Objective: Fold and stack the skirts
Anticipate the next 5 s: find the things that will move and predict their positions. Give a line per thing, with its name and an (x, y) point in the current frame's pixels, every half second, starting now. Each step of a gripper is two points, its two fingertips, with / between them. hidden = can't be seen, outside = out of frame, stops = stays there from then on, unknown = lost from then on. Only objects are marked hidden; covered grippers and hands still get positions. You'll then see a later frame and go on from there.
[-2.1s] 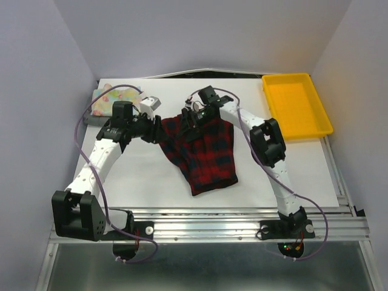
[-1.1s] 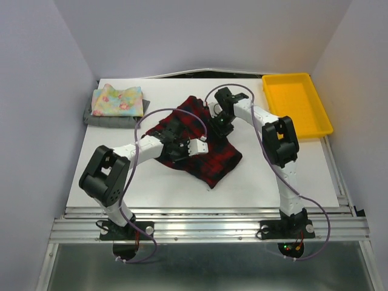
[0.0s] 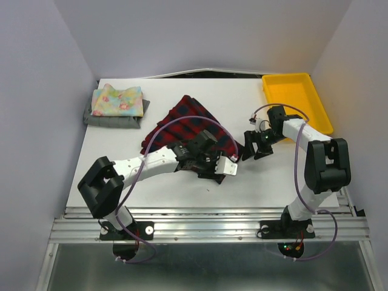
red plaid skirt: (191, 138) (191, 138) (191, 138) (191, 139) (190, 139) (189, 141) (189, 145) (194, 143) (202, 137) stops
robot's left gripper: (217, 163)/(215, 176) (218, 161)/(217, 173) (219, 156)/(218, 169) (221, 158)/(220, 169) (220, 164)/(218, 174) (218, 168)/(218, 168) (218, 177)/(218, 177) (224, 178)/(224, 178) (224, 176)/(224, 177) stops
robot's right gripper: (242, 159)/(254, 158) (240, 157)/(242, 158) (237, 152)/(243, 155) (237, 151)/(242, 153) (236, 151)/(237, 152) (236, 151)/(236, 151) (236, 152)/(236, 152) (241, 149)/(242, 149) (247, 151)/(248, 151) (255, 143)/(261, 143) (231, 146)/(232, 147)

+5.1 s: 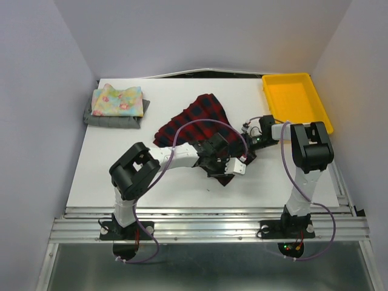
red plaid skirt: (204, 137) (207, 141) (210, 142) (214, 142) (214, 142) (213, 141) (211, 139) (210, 138) stops
robot's left gripper: (222, 174)/(222, 177) (193, 138)/(198, 144) (185, 138)/(189, 139) (180, 120)/(185, 127) (206, 165)/(208, 179) (216, 174)/(217, 189) (219, 174)/(220, 188) (217, 167)/(220, 182) (223, 162)/(227, 179) (220, 170)/(223, 185) (221, 170)/(221, 170)
robot's right gripper: (230, 158)/(232, 159) (231, 165)/(232, 166) (230, 168)/(233, 170) (219, 160)/(224, 163) (243, 167)/(255, 172) (242, 178)/(248, 182) (238, 168)/(239, 168) (237, 166)/(238, 167) (238, 167)/(239, 168) (236, 161)/(236, 162) (235, 159)/(235, 160)

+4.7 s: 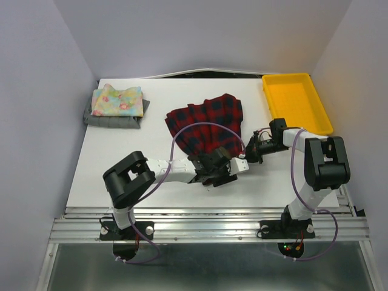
red plaid skirt: (210, 135) (207, 138) (205, 142) (204, 150) (210, 154) (208, 156) (206, 157) (205, 159) (204, 159) (204, 154) (204, 149)
robot's left gripper: (220, 167)/(223, 179) (219, 169)/(219, 170) (201, 182)/(201, 183) (201, 185)/(201, 185) (208, 168)/(208, 169) (205, 141)/(205, 142) (205, 142)/(205, 142) (201, 143)/(201, 143) (202, 137)/(202, 138) (203, 139)/(203, 139) (203, 128)/(205, 137)
robot's right gripper: (235, 159)/(235, 160) (235, 157)/(235, 159) (237, 121)/(244, 126) (220, 114)/(229, 113) (207, 140)/(209, 138) (206, 151)/(207, 150) (205, 151)/(206, 150) (205, 119)/(208, 118) (207, 146)/(208, 146) (207, 146)/(207, 146) (229, 123)/(234, 123)

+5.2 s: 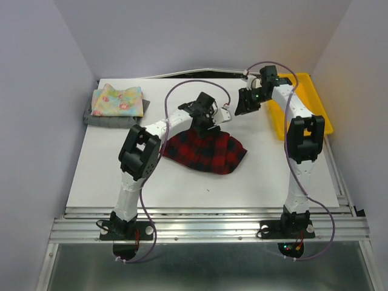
red plaid skirt: (203, 149) (203, 149) (203, 148) (203, 143) (202, 137) (202, 137) (201, 137) (201, 136) (199, 138) stops
robot's left gripper: (200, 121)/(205, 134) (184, 101)/(196, 113) (196, 136)/(200, 137) (193, 130)/(198, 130) (184, 105)/(193, 110) (187, 149)/(190, 147) (181, 144)/(186, 143) (189, 103)/(193, 105) (189, 121)/(193, 120) (169, 91)/(183, 95) (144, 133)/(155, 131)
robot's right gripper: (234, 115)/(240, 114) (226, 119)/(228, 118) (212, 144)/(215, 146) (215, 140)/(220, 140) (216, 127)/(222, 127) (213, 155)/(217, 161) (221, 148)/(225, 152) (220, 118)/(224, 119) (221, 126)/(226, 125) (217, 107)/(228, 100) (204, 99)/(217, 99)

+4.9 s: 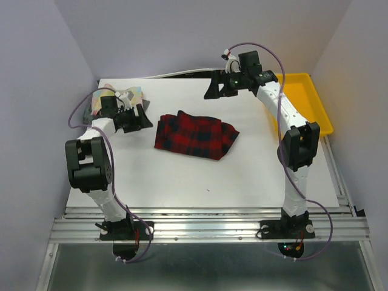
red plaid skirt: (195, 135) (206, 136) (214, 139) (215, 139) (215, 139) (211, 138) (208, 138) (207, 136) (207, 135) (207, 132) (196, 118)
robot's left gripper: (141, 127)/(153, 125) (163, 140)/(172, 140) (166, 141)/(181, 143) (141, 130)/(157, 128) (139, 146)/(155, 139) (139, 148)/(153, 139) (154, 154)/(166, 147) (171, 153)/(182, 145) (188, 142)/(196, 134) (191, 135)/(192, 133) (178, 120)/(180, 119)
robot's right gripper: (203, 97)/(216, 96) (199, 103)/(212, 103) (191, 110)/(200, 107) (172, 134)/(182, 128) (178, 147)/(188, 141) (183, 142)/(184, 141) (178, 134)/(178, 134) (179, 127)/(180, 127) (178, 127)/(178, 127) (178, 124)/(178, 124) (185, 89)/(202, 92)

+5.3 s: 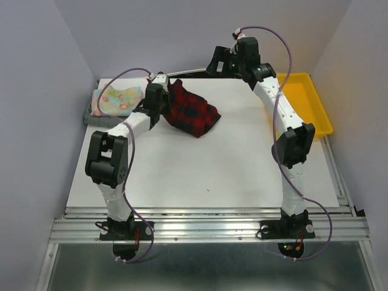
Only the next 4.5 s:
red plaid skirt: (189, 110) (168, 100) (147, 89) (136, 91) (128, 96) (124, 99) stops
robot's left gripper: (166, 105)/(169, 105) (145, 90)/(148, 90) (135, 81)/(138, 81) (122, 80)/(125, 80) (105, 97)/(108, 97) (99, 104)/(103, 103) (81, 100)/(95, 96) (93, 74)/(97, 74) (105, 97)/(107, 97) (95, 97)/(110, 97)
robot's right gripper: (205, 70)/(223, 72) (205, 77)/(222, 78) (205, 81)/(222, 82) (204, 82)/(222, 83) (205, 92)/(222, 92) (205, 93)/(222, 93) (205, 93)/(222, 92) (208, 106)/(223, 102) (213, 113)/(228, 109) (218, 112)/(234, 106)

